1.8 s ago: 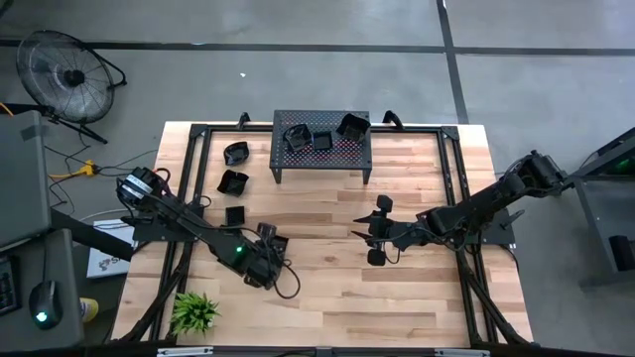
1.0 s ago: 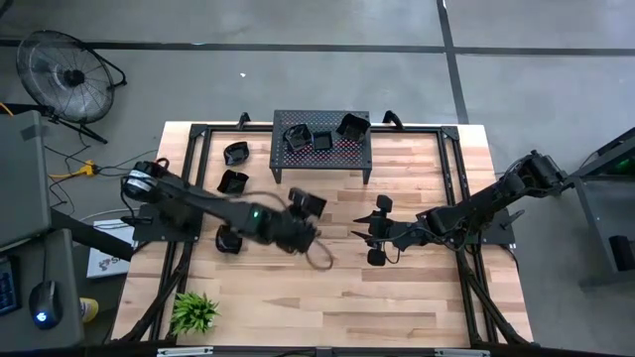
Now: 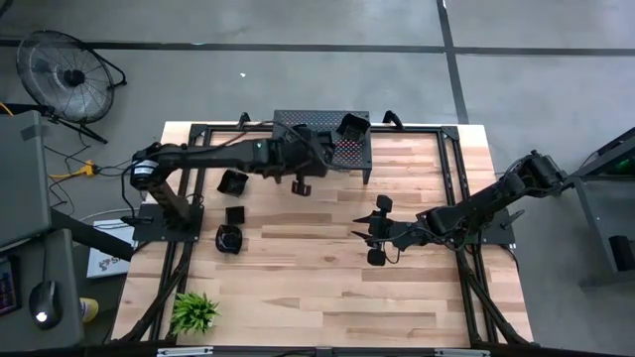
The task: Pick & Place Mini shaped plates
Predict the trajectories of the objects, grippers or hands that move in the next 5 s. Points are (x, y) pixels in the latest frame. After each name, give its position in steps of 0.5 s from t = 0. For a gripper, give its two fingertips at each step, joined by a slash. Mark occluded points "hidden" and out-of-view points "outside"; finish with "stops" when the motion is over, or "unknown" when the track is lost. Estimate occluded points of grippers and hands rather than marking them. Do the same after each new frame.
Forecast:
black square mini plate: (321, 150) (323, 143) (324, 138) (324, 137) stops
robot's left gripper: (320, 158)/(320, 159) (322, 147)/(322, 147) (323, 144)/(323, 145) stops

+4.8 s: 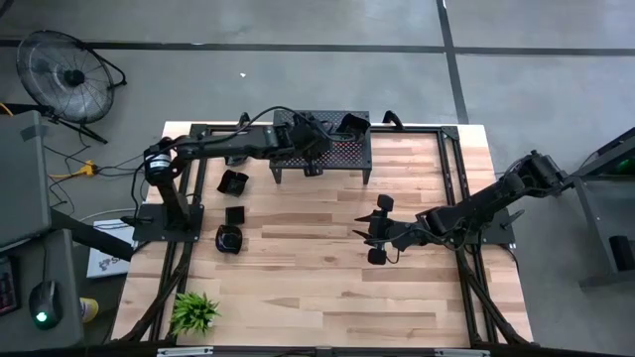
robot's left gripper: (320, 138)/(321, 144) (322, 143)/(323, 148) (323, 140)/(324, 146) (321, 129)/(321, 129) (321, 118)/(321, 118) (324, 119)/(324, 119) (326, 118)/(326, 118) (326, 121)/(326, 121) (326, 122)/(326, 122) (327, 123)/(327, 123) (321, 132)/(321, 132)

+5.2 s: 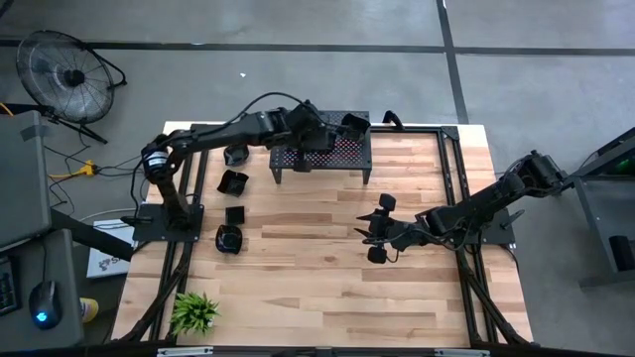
robot's left gripper: (318, 141)/(318, 141) (316, 142)/(316, 143) (315, 148)/(315, 148) stops

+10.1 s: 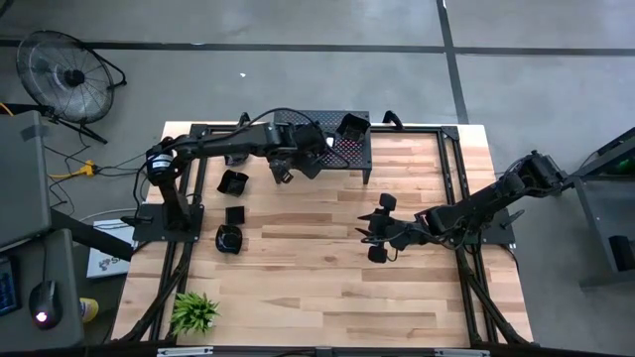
robot's left gripper: (311, 156)/(310, 158) (309, 157)/(309, 157) (304, 161)/(303, 161) (307, 158)/(307, 158) (318, 153)/(318, 153) (322, 148)/(322, 149) (325, 146)/(325, 146) (325, 147)/(325, 147) (324, 150)/(324, 150) (325, 150)/(324, 154) (322, 143)/(318, 151)

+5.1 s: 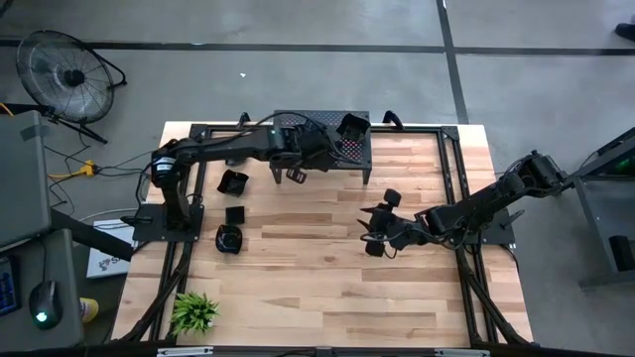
black rounded mini plate: (229, 239) (229, 239) (229, 239) (229, 239) hidden (229, 239) (229, 239) (229, 239) (229, 239) (236, 236) (258, 228)
robot's left gripper: (317, 143)/(314, 151) (308, 162)/(305, 170) (285, 178)/(284, 186) (259, 209)/(258, 218) (247, 230)/(246, 239) (238, 244)/(236, 253) (239, 249)/(237, 258) (238, 247)/(237, 255) (237, 251)/(237, 252) (241, 253)/(241, 253) (265, 237)/(265, 237)
robot's right gripper: (357, 220)/(360, 211) (353, 205)/(357, 197) (344, 206)/(346, 197) (345, 209)/(347, 201) (348, 212)/(350, 203) (348, 215)/(350, 207) (348, 216)/(350, 207) (349, 216)/(350, 207) (349, 217)/(351, 208) (350, 228)/(351, 219) (362, 223)/(363, 214)

